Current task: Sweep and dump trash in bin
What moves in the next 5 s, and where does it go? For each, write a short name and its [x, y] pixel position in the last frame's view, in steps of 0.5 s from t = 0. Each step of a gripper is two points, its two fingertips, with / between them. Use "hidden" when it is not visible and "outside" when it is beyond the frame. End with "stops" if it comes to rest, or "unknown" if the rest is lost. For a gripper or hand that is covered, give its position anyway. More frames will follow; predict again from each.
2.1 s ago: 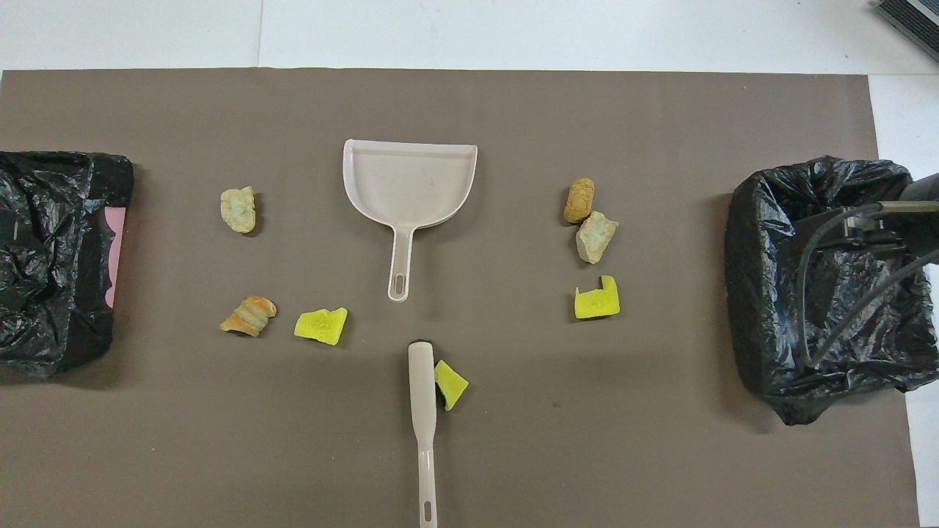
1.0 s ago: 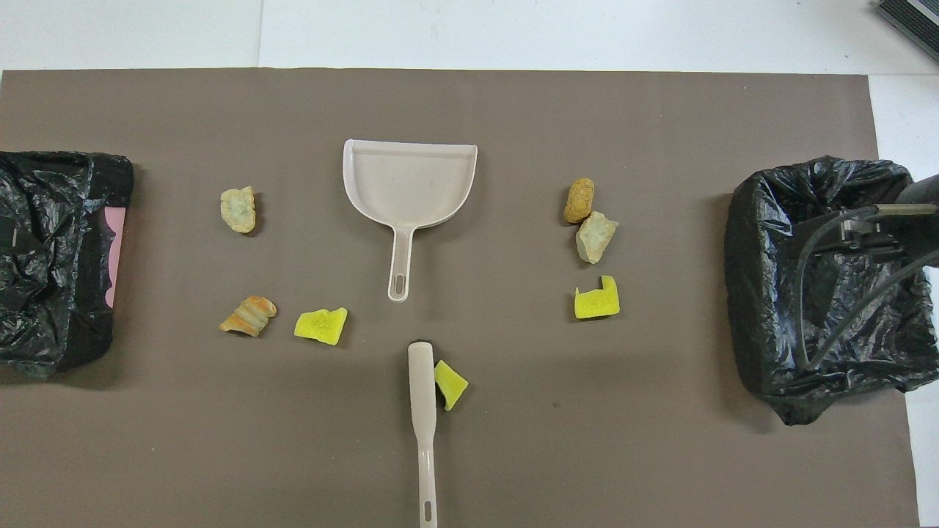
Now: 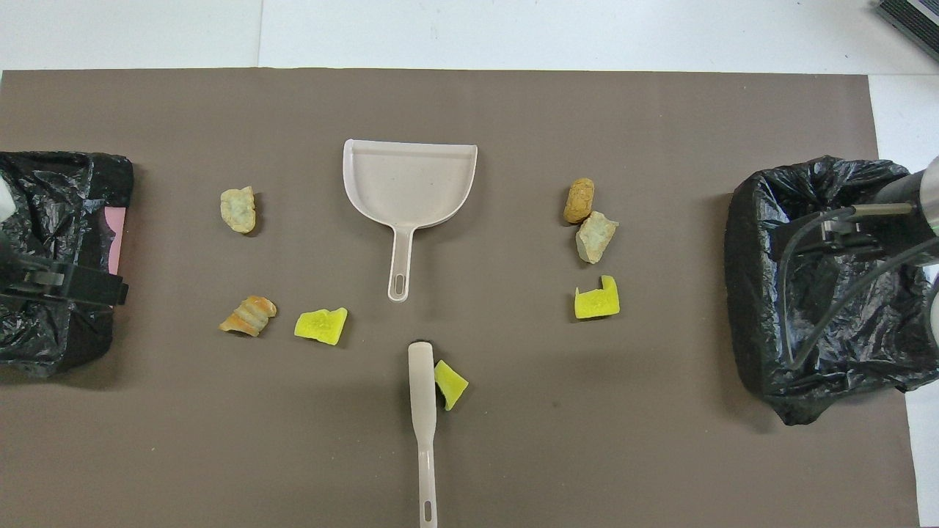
beige dustpan: [409, 197] [409, 197] [409, 197] [409, 197] [409, 197] [409, 197] [409, 197] [418, 196] [435, 169] [459, 142] [459, 179]
beige hand brush: [424, 430] [424, 430] [424, 430] [424, 430] [424, 430] [424, 430] [424, 430] [426, 430] [409, 426] [343, 393] [254, 360]
yellow wedge-shaped sponge scrap: [449, 384] [449, 384] [449, 384] [449, 384] [449, 384] [449, 384] [449, 384] [466, 391] [493, 404] [503, 409] [503, 409]
robot's left gripper: [117, 294]/[31, 283] [193, 358]/[112, 343] [332, 395]/[260, 386] [397, 428]/[330, 421] [439, 463]/[378, 457] [444, 467]/[397, 464] [443, 484]/[411, 483] [441, 488]/[416, 488] [428, 486]/[411, 486] [359, 435]/[342, 438] [273, 403]/[255, 409]
robot's right gripper: [856, 250]/[777, 249] [757, 236]/[685, 240] [642, 235]/[576, 235] [553, 238]/[494, 232] [464, 262]/[409, 249] [432, 276]/[381, 265] [427, 272]/[390, 266] [419, 269]/[400, 265] [430, 239]/[411, 235] [488, 216]/[467, 219] [524, 238]/[508, 250]

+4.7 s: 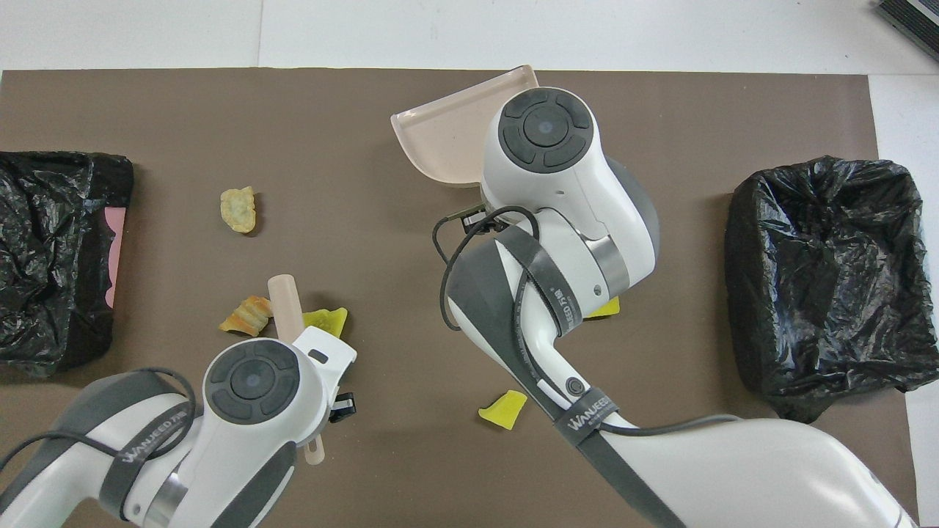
beige dustpan: [474, 136] [449, 215] [452, 279] [442, 326] [422, 328] [426, 318] [428, 308] [424, 305] stops
beige hand brush: [298, 368] [223, 357] [221, 378] [250, 384] [318, 380] [352, 373] [296, 325] [206, 262] [165, 228] [204, 245] [262, 280]
pale bread piece: [238, 210] [238, 210] [238, 210] [238, 210] [238, 210] [238, 210] [238, 210] [238, 210] [238, 210] [262, 227] [312, 263]
orange striped croissant piece: [248, 315] [248, 315] [250, 315] [278, 304] [349, 286] [386, 274] [394, 263] stops
yellow sponge scrap: [321, 326] [321, 326] [321, 326] [321, 326] [370, 322] [416, 316] [429, 308] stops
robot's left gripper: [318, 418]/[300, 423] [238, 406]/[219, 412] [223, 434]/[205, 440] [271, 433]/[253, 437] [329, 427]/[313, 427] [364, 428]/[347, 426] [301, 385]/[284, 384] [186, 318]/[169, 315] [140, 275]/[124, 270] [178, 292]/[165, 286] [237, 330]/[225, 321]
robot's right gripper: [519, 217]/[499, 223] [529, 264]/[516, 280] [538, 298]/[535, 318] [523, 320]/[522, 340] [507, 319]/[506, 339] [508, 316]/[507, 335] [514, 303]/[511, 322] [509, 304]/[507, 323] [507, 308]/[504, 327] stops

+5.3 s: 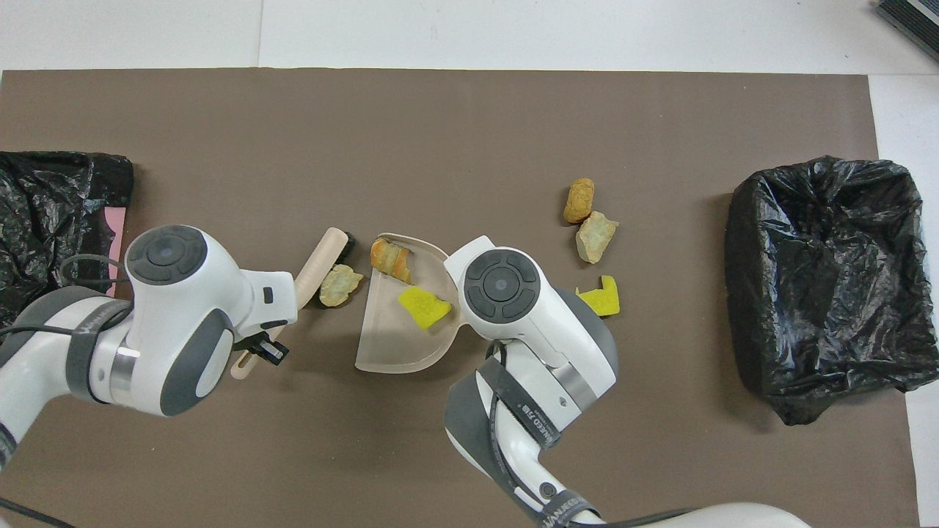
beige dustpan: [418, 305] [431, 304] [442, 305] [460, 295] [518, 270] [618, 252] [746, 249] [868, 269] [929, 289] [931, 302] [924, 298]
beige hand brush: [292, 299] [345, 326] [358, 328] [342, 324] [363, 375] [396, 437] [406, 459] stops
pale bread piece: [340, 285] [388, 308] [409, 318] [421, 308] [479, 285] [578, 267] [701, 263] [826, 283] [871, 300] [842, 292] [838, 273]
orange striped croissant piece: [390, 260] [414, 264] [433, 267] [446, 255] [500, 229] [597, 211] [721, 207] [843, 224] [902, 241] [878, 271] [845, 308]
yellow sponge scrap: [424, 307] [436, 305] [451, 306] [469, 295] [526, 271] [624, 254] [751, 251] [873, 265] [926, 281] [903, 294] [885, 299]
robot's left gripper: [268, 350]/[256, 342] [339, 386]/[324, 379] [353, 380]/[337, 376] [353, 372]/[336, 374] [375, 428]/[358, 430] [407, 508]/[390, 510] [416, 525]/[398, 526] [439, 480]/[383, 483] [409, 350]/[349, 346] [263, 267]/[189, 255] [73, 238]/outside
robot's right gripper: [506, 309]/[503, 328] [514, 304]/[511, 323] [527, 296]/[527, 315] [544, 281]/[545, 301] [609, 248]/[612, 268] [714, 232]/[717, 252] [857, 226]/[861, 248] outside outside outside outside

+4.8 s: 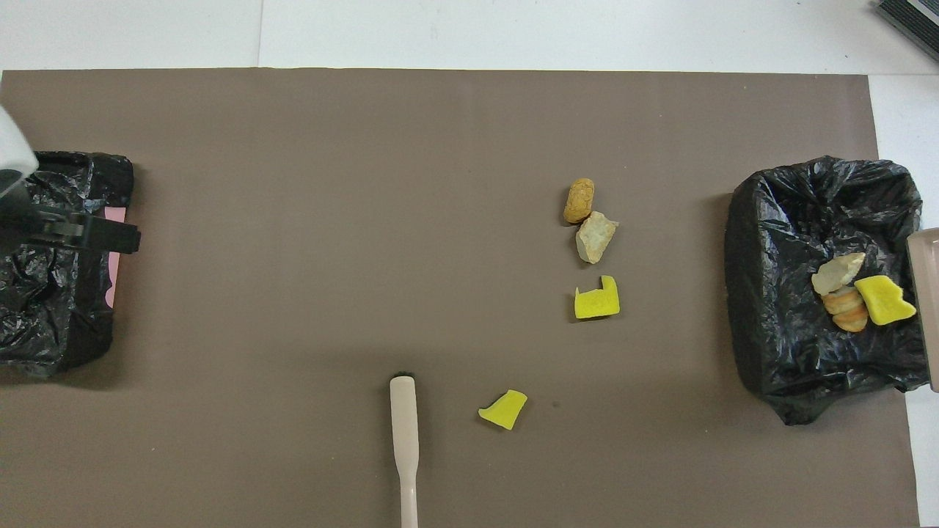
beige dustpan: [932, 308] [912, 281] [820, 257] [709, 236] [615, 206] [531, 199] [455, 212] [422, 223] stops
robot's left gripper: [135, 239]/[49, 227] [37, 236]/outside [27, 250]/outside [37, 262]/outside [35, 262]/outside [33, 262]/outside [27, 262]/outside [31, 262]/outside [31, 262]/outside [42, 263]/outside [191, 238]/[112, 226]
robot's right gripper: outside outside outside [823, 255]/[816, 278] [704, 256]/[688, 271] [590, 264]/[571, 273] [472, 293]/[453, 296] [424, 300]/[405, 300] [443, 300]/[388, 298] [435, 405]/[374, 411] [436, 479]/[378, 486]

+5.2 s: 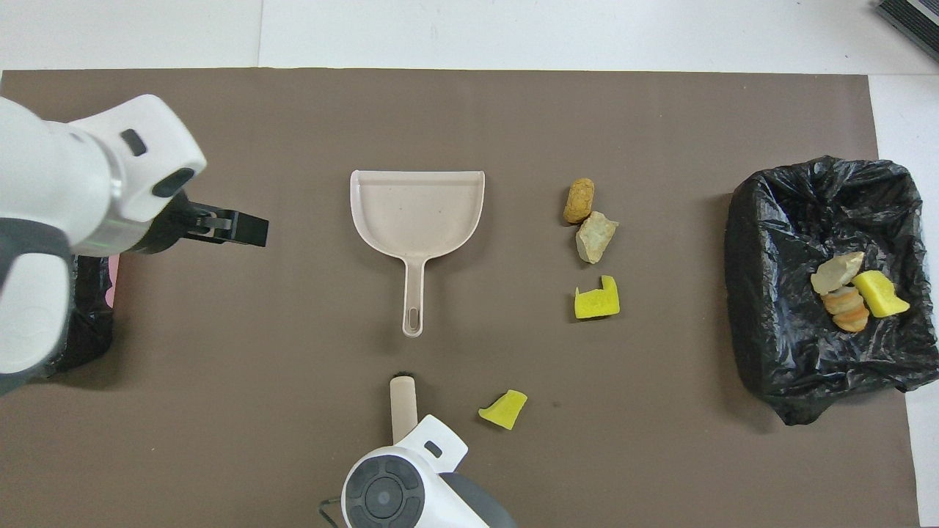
beige dustpan: [417, 224] [417, 224] [417, 224] [417, 224] [418, 224] [419, 222] [423, 220] [419, 237] [414, 262] [414, 265] [408, 268]
beige hand brush: [406, 459] [406, 459] [408, 459] [433, 447] [523, 384] [620, 300] [650, 246] [626, 241] [585, 257] [527, 280] [476, 292]
golden-brown nugget: [580, 199] [580, 199] [580, 199] [580, 199] [580, 199] [580, 199] [580, 199] [574, 201] [542, 211] [488, 230] [436, 246]
pale angular bread chunk: [596, 236] [596, 236] [596, 236] [596, 236] [596, 236] [596, 236] [596, 236] [591, 237] [556, 248] [499, 268] [429, 289]
robot's left gripper: [264, 234]/[189, 223] [389, 250]/[326, 244] [431, 281]/[376, 274] [430, 293]/[377, 287] [422, 300]/[380, 294] [410, 297]/[392, 294] [398, 288]/[381, 281] [358, 295]/[345, 282] [339, 306]/[331, 289] stops
robot's right gripper: [438, 482]/[385, 488] [430, 496]/[394, 499] [421, 507]/[404, 509] [437, 501]/[421, 502] [528, 441]/[511, 440] [636, 336]/[619, 337] [689, 264]/[674, 269] [650, 262]/[637, 268] [608, 280]/[595, 285] [549, 307]/[535, 311] [483, 332]/[468, 334]

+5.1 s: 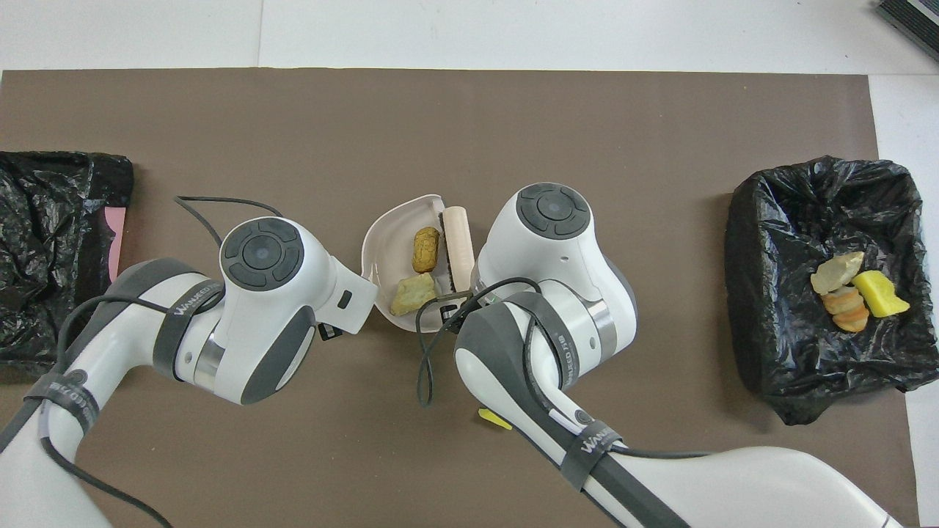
beige dustpan: [406, 268] [393, 283] [376, 300] [363, 319] [356, 327] [354, 329] [353, 330] [352, 331] [354, 334] stops
beige hand brush: [465, 293] [545, 286] [627, 304] [632, 332] [555, 343] [463, 352] [416, 368] [461, 397] [501, 429] [525, 458] [491, 440]
yellow wedge-shaped sponge scrap: [503, 409] [503, 409] [503, 409] [503, 409] [503, 409] hidden hidden hidden hidden [503, 409] [478, 397]
yellow notched sponge scrap: hidden hidden [597, 299] [588, 301] [520, 311] [430, 323] [384, 324] [379, 319] [382, 323] stops
golden-brown nugget: [425, 249] [413, 266] [396, 282] [384, 301] [378, 309] [376, 310] [364, 298] [358, 286] [360, 289] stops
pale angular bread chunk: [414, 293] [392, 308] [372, 325] [358, 344] [351, 350] [352, 353] [343, 346] stops
robot's left gripper: [331, 306]/[325, 289] [307, 299]/[305, 281] [286, 313]/[284, 295] [270, 335]/[270, 316] [263, 342]/[263, 323] stops
robot's right gripper: [483, 328]/[468, 331] [566, 314]/[550, 315] [650, 337]/[634, 337] [642, 362]/[628, 362] [566, 367]/[552, 368] [471, 382]/[457, 383] [415, 405]/[400, 406] [457, 425]/[442, 424] [522, 497]/[506, 492] [527, 510]/[512, 504] [452, 467]/[438, 463]

